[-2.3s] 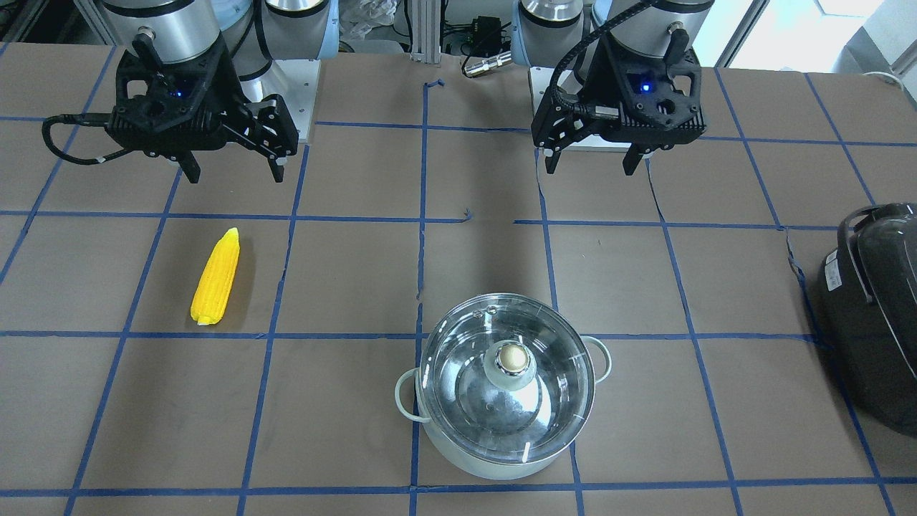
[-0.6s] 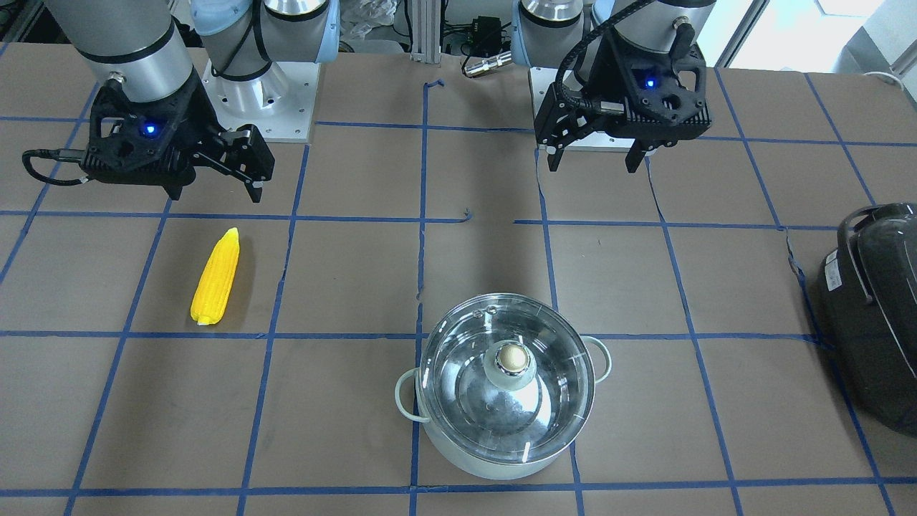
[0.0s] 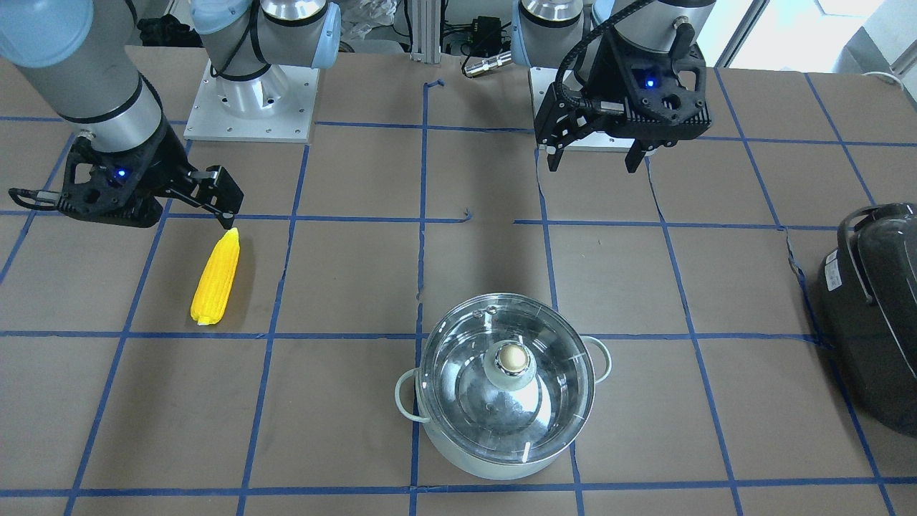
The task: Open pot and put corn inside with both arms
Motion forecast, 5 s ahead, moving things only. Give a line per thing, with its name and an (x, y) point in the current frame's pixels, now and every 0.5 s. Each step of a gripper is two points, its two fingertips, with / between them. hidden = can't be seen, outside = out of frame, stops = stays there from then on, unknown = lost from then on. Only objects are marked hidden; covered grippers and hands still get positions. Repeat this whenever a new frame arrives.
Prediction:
yellow corn cob: (216, 277) (216, 277) (216, 277) (216, 277) (216, 276) (213, 274) (211, 273) (250, 280) (300, 289) (350, 298) (409, 322)
glass pot lid with knob: (507, 374) (507, 374) (507, 374) (507, 374) (507, 374) (507, 374) (507, 374) (560, 369) (628, 363) (696, 357) (709, 353)
robot's left gripper: (624, 169)/(553, 168) (624, 169)/(553, 168) (632, 191)/(563, 193) (600, 310)/(535, 319) (553, 360)/(487, 365) (542, 364)/(480, 366) (531, 371)/(483, 372) (531, 367)/(496, 368) (634, 356)/(599, 357) (727, 350)/(696, 344) (730, 351)/(702, 345)
robot's right gripper: (225, 231)/(160, 223) (224, 273)/(166, 268) (236, 287)/(186, 282) (240, 293)/(194, 288) (239, 292)/(200, 288) (232, 291)/(212, 289) (225, 288)/(203, 284) (217, 279)/(190, 276) (245, 273)/(211, 272) (339, 300)/(304, 299) (460, 355)/(423, 352)

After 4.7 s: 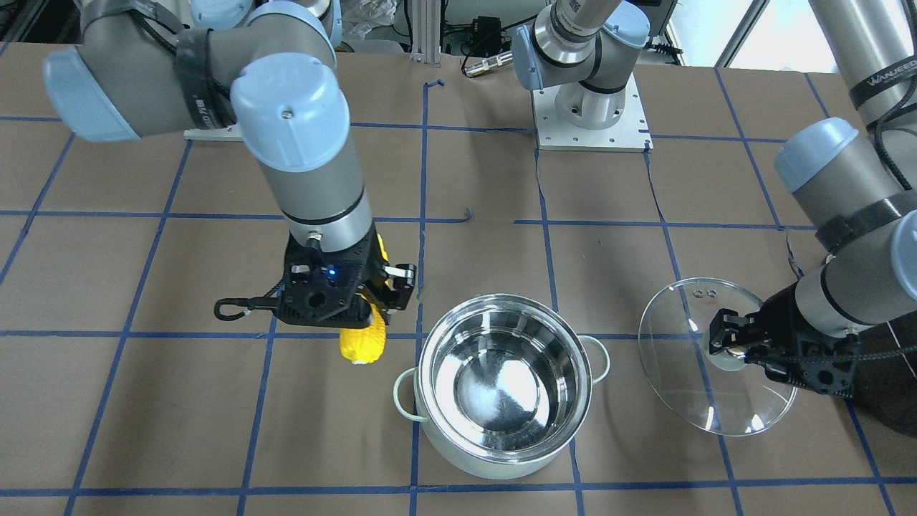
yellow corn cob: (367, 301) (429, 333) (491, 364) (504, 376) (501, 381) (497, 387) stops
glass pot lid with knob: (718, 355) (705, 352) (693, 348) stops
robot's left gripper: (740, 356)/(709, 349) (719, 346)/(692, 340) (719, 345)/(680, 336) (743, 346)/(688, 331) (731, 295)/(667, 283) (662, 223)/(591, 218) (624, 188)/(551, 181) (625, 183)/(552, 176) stops
robot's right gripper: (381, 317)/(346, 315) (490, 364)/(453, 362) (528, 367)/(490, 361) (538, 369)/(484, 361) (533, 355)/(467, 349) (407, 310)/(335, 310) (311, 222)/(238, 224) (296, 202)/(221, 210) (284, 212)/(206, 219) (269, 214)/(191, 220) (266, 213)/(188, 218)

